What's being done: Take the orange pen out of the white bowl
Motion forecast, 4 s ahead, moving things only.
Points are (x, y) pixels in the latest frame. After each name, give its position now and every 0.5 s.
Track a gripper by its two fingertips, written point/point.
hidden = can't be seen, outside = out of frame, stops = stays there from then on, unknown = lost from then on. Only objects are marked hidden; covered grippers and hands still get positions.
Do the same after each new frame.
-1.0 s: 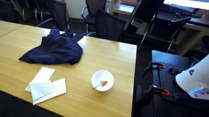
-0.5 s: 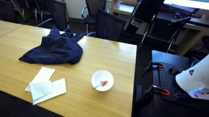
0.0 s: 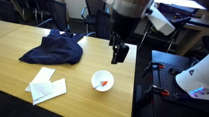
orange pen: (100, 85) (100, 85) (100, 85) (100, 85) (99, 85) (98, 85) (100, 77) (106, 62) (113, 64)
gripper: (110, 46)/(113, 62) (102, 67)/(108, 80) (101, 69)/(108, 82) (98, 77)/(107, 86) (95, 81)/(103, 88) (95, 85)/(98, 88) (94, 82)/(95, 84) (103, 63)/(104, 64) (113, 63)/(114, 64)

